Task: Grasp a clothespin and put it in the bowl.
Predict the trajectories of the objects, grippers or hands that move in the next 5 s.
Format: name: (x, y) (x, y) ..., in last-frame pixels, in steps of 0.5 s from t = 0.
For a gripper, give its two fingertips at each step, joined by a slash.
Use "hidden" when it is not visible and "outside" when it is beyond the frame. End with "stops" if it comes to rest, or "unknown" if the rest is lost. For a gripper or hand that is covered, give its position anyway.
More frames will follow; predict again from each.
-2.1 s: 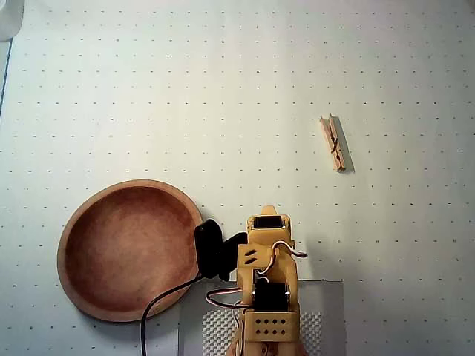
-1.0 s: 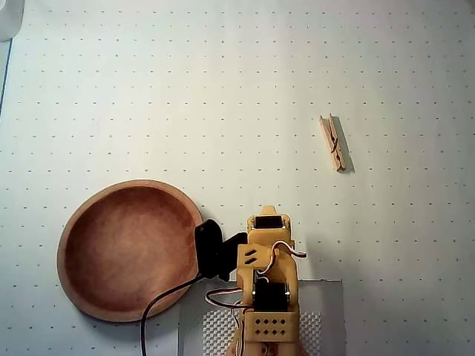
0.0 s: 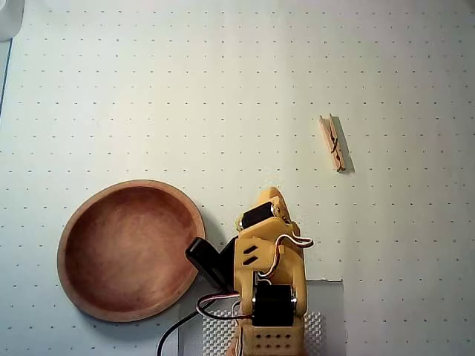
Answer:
gripper: (274, 191)/(274, 191) (294, 146)/(294, 146) (340, 153)/(340, 153) (347, 167)/(347, 167) (350, 185)/(350, 185) (356, 172)/(356, 172) (384, 155)/(384, 155) (369, 137)/(369, 137) (337, 125)/(337, 125) (333, 125)/(325, 126) (334, 131)/(301, 135)

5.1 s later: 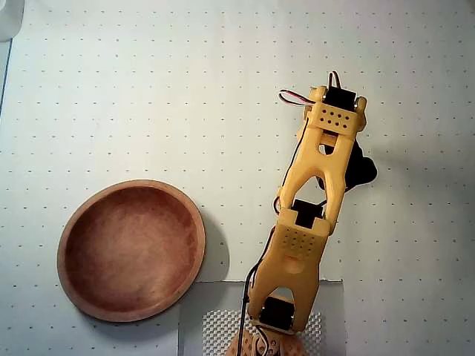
gripper: (337, 135)/(304, 138) (341, 154)/(309, 160) (359, 147)/(326, 151) (359, 150)/(327, 156) (346, 154)/(315, 161) (354, 157)/(322, 161) (359, 165)/(327, 168) (352, 153)/(320, 157) (357, 143)/(325, 146) (355, 146)/(329, 148) (355, 147)/(347, 148)

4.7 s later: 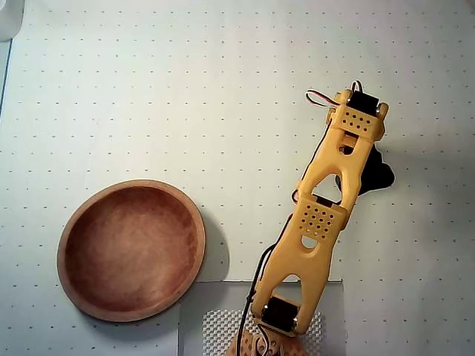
wooden clothespin: hidden hidden hidden (319, 108) (309, 111) (229, 137) (184, 151) (151, 167) (139, 177) hidden hidden
gripper: (355, 147)/(347, 148) (356, 141)/(348, 141) (352, 107)/(343, 109) (331, 117)/(322, 119) (315, 121)/(305, 121) (236, 142)/(227, 145) (192, 154)/(184, 159) (160, 170)/(152, 177) (148, 183)/(141, 190) (165, 206)/(158, 212) (170, 217)/(163, 223)

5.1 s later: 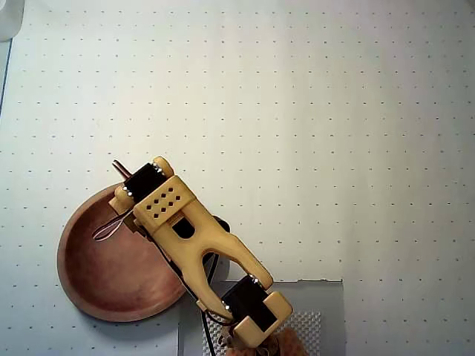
gripper: (167, 219)/(161, 226) (162, 225)/(156, 231) (152, 235)/(147, 242) (145, 245)/(139, 252) (148, 248)/(135, 265) (145, 215)/(123, 237) (193, 164)/(163, 179) (265, 144)/(229, 141) (293, 143)/(270, 117) (295, 131)/(289, 101) (293, 135)/(293, 122)

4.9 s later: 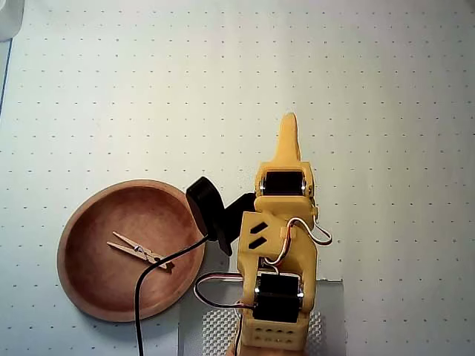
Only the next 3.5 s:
gripper: (293, 136)/(293, 114) (293, 137)/(293, 137) (278, 150)/(278, 150) (262, 175)/(262, 175) (262, 197)/(262, 197) (272, 208)/(272, 208) stops

